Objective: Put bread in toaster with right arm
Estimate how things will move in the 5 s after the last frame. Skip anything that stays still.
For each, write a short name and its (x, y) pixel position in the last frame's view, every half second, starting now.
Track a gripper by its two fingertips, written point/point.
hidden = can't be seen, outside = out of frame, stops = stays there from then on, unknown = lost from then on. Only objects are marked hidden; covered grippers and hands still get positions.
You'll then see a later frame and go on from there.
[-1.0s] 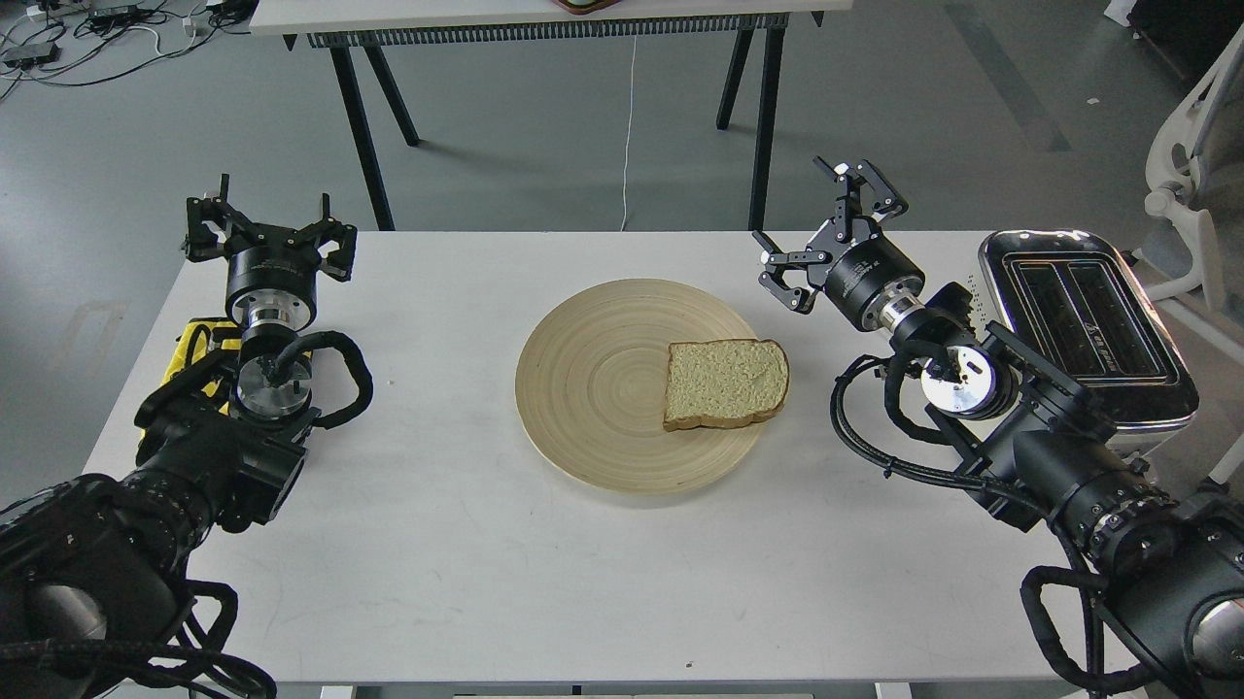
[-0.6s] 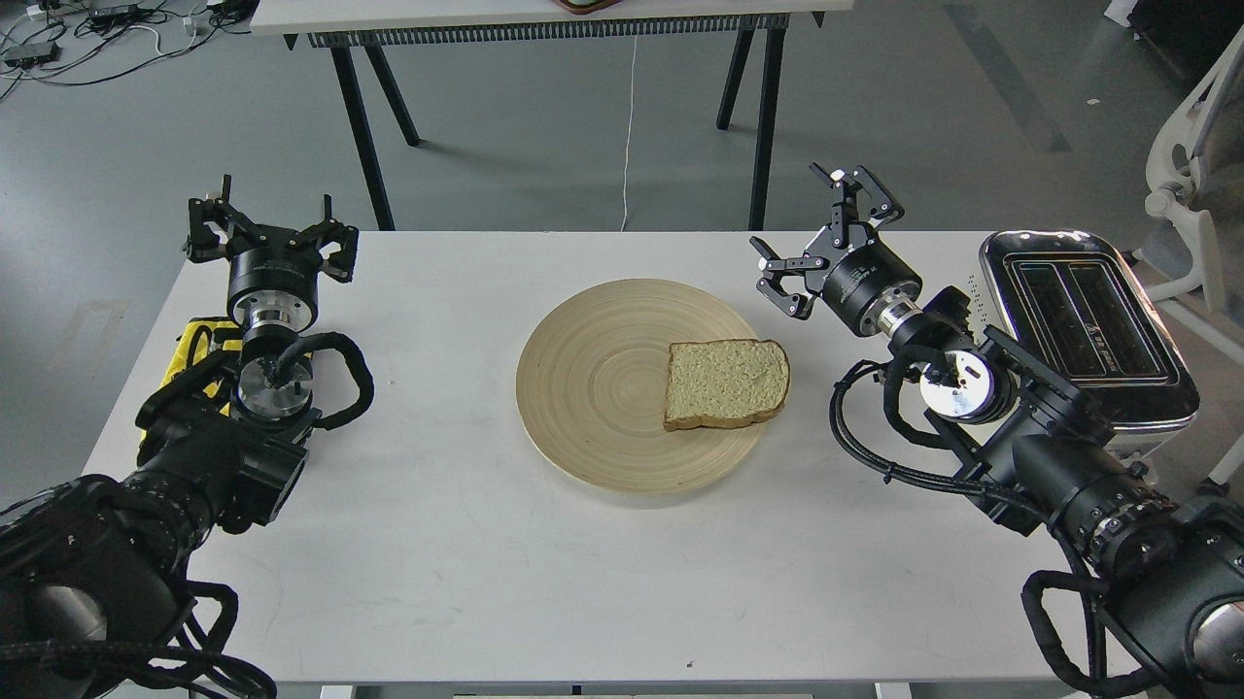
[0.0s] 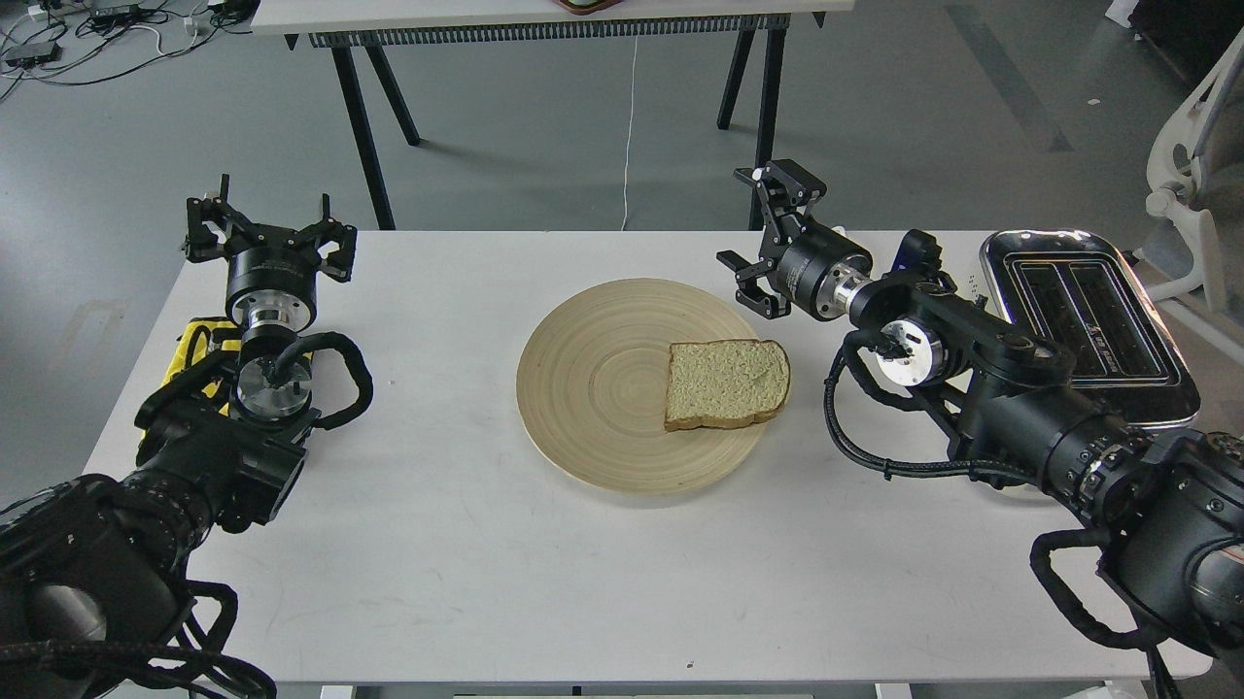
slice of bread: (725, 382) (725, 382) (725, 382) (725, 382) (725, 382) (725, 382) (726, 381) (730, 378) (723, 340) (771, 172) (1050, 135)
robot's right gripper: (742, 179)/(733, 252) (762, 217)/(782, 277) (785, 295)/(809, 349) (783, 332)/(802, 370) (781, 341)/(796, 367) (769, 359)/(782, 378) (770, 359)/(779, 372) (778, 350)/(784, 361) (760, 310)/(762, 314) (822, 125)/(825, 130) (1163, 69)/(1167, 72)

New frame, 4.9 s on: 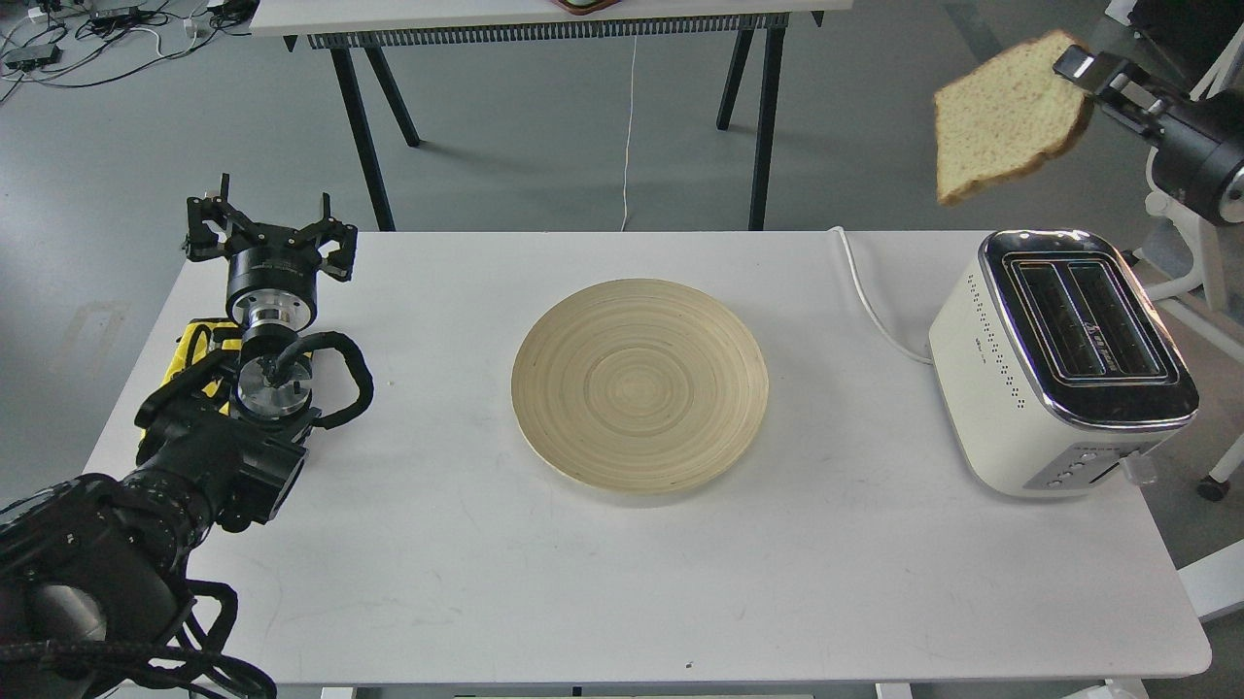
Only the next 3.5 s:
slice of bread: (1011, 115) (1181, 204) (1151, 264) (1119, 291) (1087, 318) (1058, 319) stops
robot's right gripper: (1091, 60)/(1095, 64) (1242, 140)/outside (1203, 205)/(1209, 206) (1163, 226)/(1169, 227) (1103, 274)/(1137, 281) (1080, 225)/(1138, 244) (839, 128)/(838, 190) (863, 145)/(814, 198)

